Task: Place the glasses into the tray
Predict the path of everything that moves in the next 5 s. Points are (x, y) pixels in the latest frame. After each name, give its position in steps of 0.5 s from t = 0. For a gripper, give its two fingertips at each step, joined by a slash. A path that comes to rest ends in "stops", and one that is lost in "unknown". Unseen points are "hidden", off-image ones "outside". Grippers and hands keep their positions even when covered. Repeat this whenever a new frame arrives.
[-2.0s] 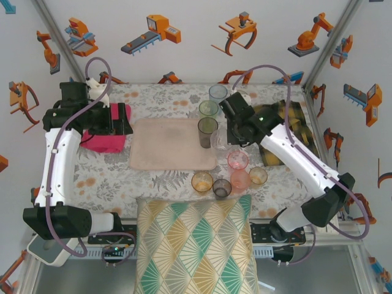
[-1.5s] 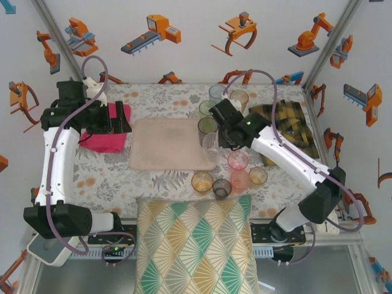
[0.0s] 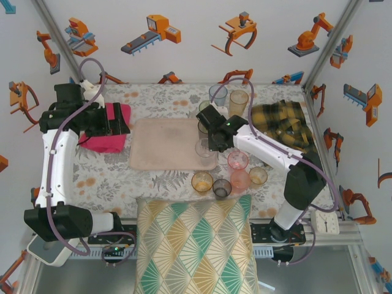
robot's right gripper: (217, 139)/(217, 139) (218, 139)/(218, 139) (219, 138)/(221, 138) (218, 139)/(223, 139) (217, 136)/(223, 136) (215, 132)/(222, 132) (222, 114)/(232, 113) (254, 86)/(264, 89) (251, 90)/(259, 93) (250, 88)/(257, 91) (249, 92)/(254, 94)

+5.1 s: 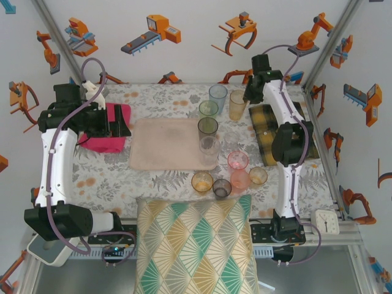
tall amber glass: (238, 105) (238, 107) (238, 107) (239, 103) (245, 94) (248, 93) (228, 106) (194, 123) (187, 140) (184, 149) (184, 152)
robot's left gripper: (107, 123)/(127, 122) (107, 124)/(128, 124) (107, 124)/(128, 124) (107, 124)/(127, 124) (107, 124)/(127, 124) (106, 122)/(127, 121) (106, 121)/(126, 120) (106, 122)/(126, 120) (99, 122)/(120, 119) stops
robot's right gripper: (249, 93)/(254, 95) (251, 94)/(254, 95) (252, 97)/(253, 98) (253, 96)/(253, 96) (257, 88)/(257, 88) (270, 81)/(270, 81) (239, 90)/(239, 90) (206, 105)/(206, 105) (194, 125)/(194, 125) (191, 133)/(191, 133) (190, 136)/(190, 136)

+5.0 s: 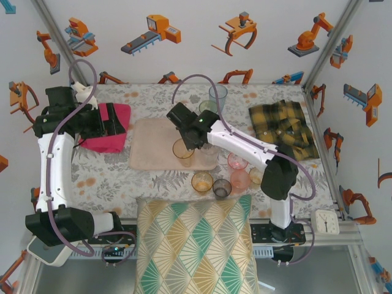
robot's left gripper: (99, 122)/(120, 119) (99, 123)/(120, 120) (100, 123)/(121, 120) (100, 123)/(121, 120) (100, 123)/(121, 120) (100, 123)/(121, 120) (102, 123)/(122, 120) (111, 125)/(129, 123) (109, 122)/(127, 120) stops
robot's right gripper: (191, 137)/(191, 137) (191, 139)/(191, 139) (190, 139)/(192, 139) (190, 140)/(194, 138) (188, 135)/(192, 133) (188, 126)/(194, 124) (203, 100)/(212, 98) (233, 80)/(242, 80) (229, 82)/(236, 83) (227, 77)/(235, 78) (228, 81)/(236, 82)

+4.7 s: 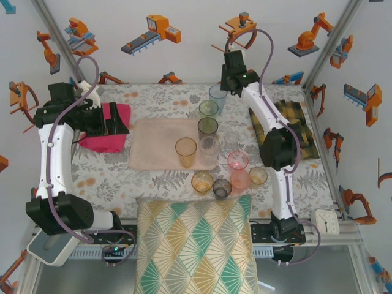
tall blue glass: (217, 99) (217, 99) (218, 99) (219, 99) (221, 100) (223, 100) (228, 95) (234, 86) (233, 83) (213, 89) (193, 99)
robot's right gripper: (227, 77)/(234, 78) (228, 82)/(235, 83) (229, 84)/(236, 85) (230, 86)/(236, 87) (230, 90)/(234, 91) (233, 90)/(233, 90) (241, 87)/(241, 87) (249, 78)/(249, 78) (259, 70)/(259, 70) (230, 77)/(230, 77) (204, 85)/(204, 85)

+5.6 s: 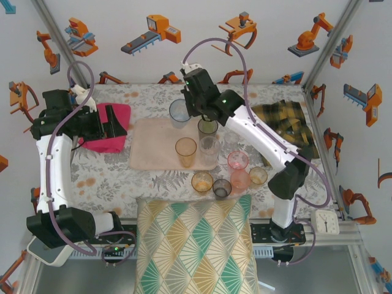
tall blue glass: (180, 113) (182, 117) (183, 121) (185, 125) (185, 127) stops
robot's right gripper: (190, 98)/(190, 98) (187, 106)/(187, 106) (188, 109)/(188, 109) (192, 110)/(192, 110) (192, 112)/(192, 112) (193, 113)/(193, 113) (193, 115)/(193, 114) (191, 115)/(194, 114) (190, 113)/(195, 111) (190, 105)/(195, 104) (188, 107)/(193, 106)

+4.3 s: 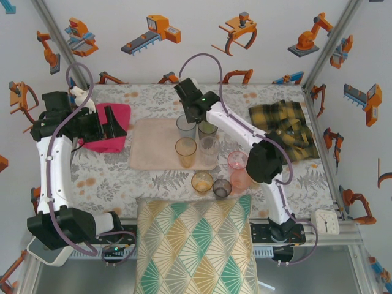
robot's left gripper: (102, 126)/(121, 122) (101, 126)/(120, 122) (101, 126)/(120, 122) (101, 126)/(120, 122) (101, 127)/(120, 123) (101, 127)/(120, 123) (105, 122)/(125, 121) (117, 125)/(137, 129) stops
robot's right gripper: (190, 110)/(195, 109) (190, 105)/(195, 103) (185, 108)/(190, 107) (177, 109)/(183, 108) (176, 111)/(182, 110) (177, 106)/(183, 105) (215, 95)/(223, 94) (246, 128)/(253, 129) (247, 144)/(254, 146) (267, 161)/(273, 164) (268, 172)/(275, 176)

